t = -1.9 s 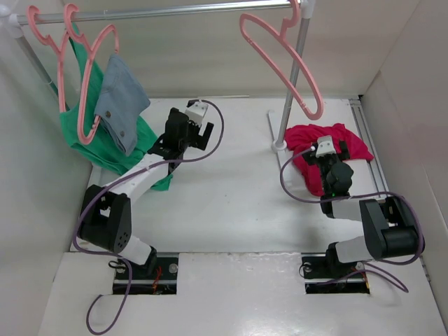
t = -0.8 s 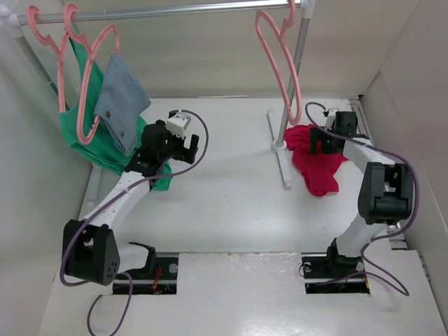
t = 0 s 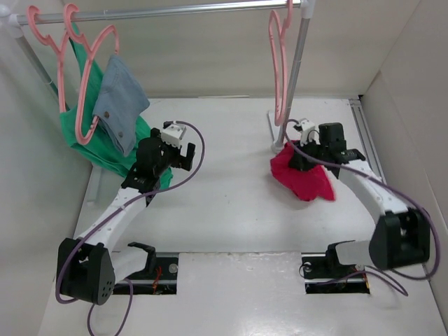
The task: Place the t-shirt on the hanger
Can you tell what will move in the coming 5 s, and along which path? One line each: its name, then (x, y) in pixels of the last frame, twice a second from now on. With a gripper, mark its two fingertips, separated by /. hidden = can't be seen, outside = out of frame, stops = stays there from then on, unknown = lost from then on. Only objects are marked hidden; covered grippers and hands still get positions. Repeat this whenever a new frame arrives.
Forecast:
red t-shirt: (302, 172) (249, 178) (257, 190) stops
pink plastic hanger: (280, 63) (272, 62) (277, 60) (280, 62) (281, 56) (280, 52) (280, 51) (283, 52) (255, 48) (263, 101) (281, 121)
robot's left gripper: (170, 141)/(194, 152) (169, 140)/(194, 151) (175, 149)/(195, 164) (184, 157)/(201, 170) (183, 156)/(200, 168) (182, 157)/(199, 169) (182, 156)/(199, 168) (181, 155)/(199, 168) (181, 157)/(198, 169) (199, 168)/(210, 180) (216, 180)/(222, 188)
robot's right gripper: (289, 164)/(291, 164) (246, 168)/(246, 166) (260, 195)/(270, 178) (237, 204)/(240, 180) (221, 179)/(223, 147) (308, 63)/(343, 42) (311, 77)/(335, 63) (314, 68)/(316, 67) (291, 65)/(292, 63) (285, 118)/(286, 116) (307, 137)/(308, 135)

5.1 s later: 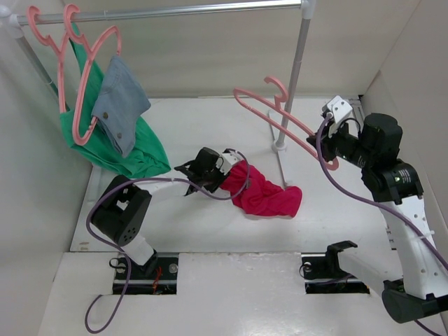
red t-shirt: (257, 190) (257, 190) (257, 190) (247, 181) (247, 183) (247, 183) (247, 183) (245, 175) (237, 160) (228, 160) (223, 161)
pink plastic hanger: (285, 123) (283, 127) (284, 129) (288, 155) (272, 190) (268, 174) (266, 172) (266, 167) (265, 154) (253, 151) (246, 152)
robot's left gripper: (215, 179)/(219, 184) (217, 174)/(225, 183) (222, 174)/(224, 175) (216, 147)/(217, 148) (220, 153)/(221, 154) (219, 153)/(220, 154) (219, 156)/(220, 158) (226, 143)/(227, 144) (234, 121)/(235, 123) (244, 132)/(244, 134) (230, 113)/(232, 134)
robot's right gripper: (307, 137)/(308, 136) (305, 141)/(306, 140) (306, 143)/(307, 142) (313, 165)/(315, 164) (298, 197)/(299, 196) (290, 180)/(291, 179) (285, 178)/(286, 178) (278, 177)/(279, 176) (281, 167)/(282, 166) (277, 161)/(278, 160) (276, 160)/(276, 158)

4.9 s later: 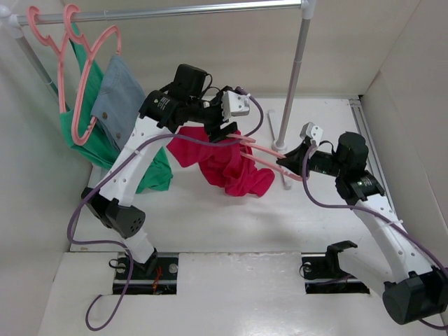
red t-shirt: (223, 160) (221, 166) (224, 161) (226, 159) (228, 161) (223, 162) (222, 160) (222, 159) (222, 159) (220, 163) (231, 170)
pink plastic hanger: (246, 150) (242, 157) (242, 148) (245, 145) (245, 144) (235, 139) (234, 131) (236, 130) (236, 129) (233, 133) (233, 151)
robot's left gripper: (233, 115)/(235, 136) (228, 119)/(227, 141) (218, 107)/(221, 128) (225, 118)/(227, 141) (230, 134)/(230, 138) (223, 135)/(224, 138) (217, 131)/(219, 133) (217, 128)/(219, 130) (217, 129)/(219, 132) (214, 131)/(216, 133) (212, 150)/(213, 153)
robot's right gripper: (276, 160)/(277, 158) (275, 162)/(275, 161) (276, 159)/(276, 157) (276, 153)/(277, 152) (277, 154)/(277, 153) (272, 147)/(286, 127) (241, 137)/(250, 128) (240, 151)/(253, 143) (229, 160)/(242, 156) (236, 172)/(236, 172) (302, 165)/(303, 165)

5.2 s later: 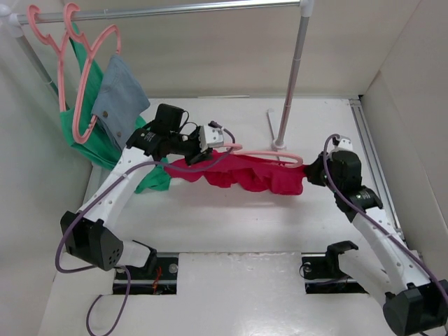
red t-shirt: (237, 172) (241, 169) (240, 174) (240, 178) (247, 180) (272, 178) (278, 149) (267, 102) (265, 79) (266, 82) (274, 92)
pink plastic hanger: (234, 158) (238, 167) (237, 169) (237, 170) (245, 167) (272, 155) (281, 112) (278, 55) (275, 32) (277, 35) (281, 43)
robot's left gripper: (212, 154)/(212, 157) (212, 161)/(213, 164) (223, 164)/(223, 168) (221, 164)/(221, 167) (220, 157)/(220, 160) (209, 132)/(213, 146) (204, 123)/(214, 141) (201, 121)/(212, 140) (200, 125)/(211, 143) (199, 126)/(211, 144) (202, 129)/(213, 147)
robot's right gripper: (307, 169)/(307, 169) (304, 150)/(304, 150) (271, 159)/(281, 146) (254, 183)/(259, 165) (257, 171)/(258, 170) (286, 169)/(287, 168) (296, 120)/(297, 119) (288, 69)/(289, 68) (282, 46)/(283, 46) (266, 60)/(291, 49) (313, 71)/(350, 51)

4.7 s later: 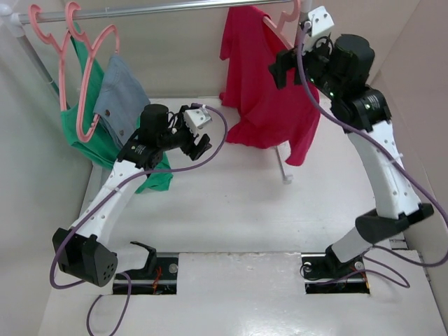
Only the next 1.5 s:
red t-shirt: (270, 85) (277, 97) stops
robot's left gripper: (200, 127)/(212, 145) (199, 139)/(212, 155) (185, 162)/(202, 172) (182, 172)/(200, 179)
robot's right gripper: (270, 64)/(298, 49) (336, 107)/(373, 96) (324, 185)/(353, 187) (320, 184)/(348, 187)

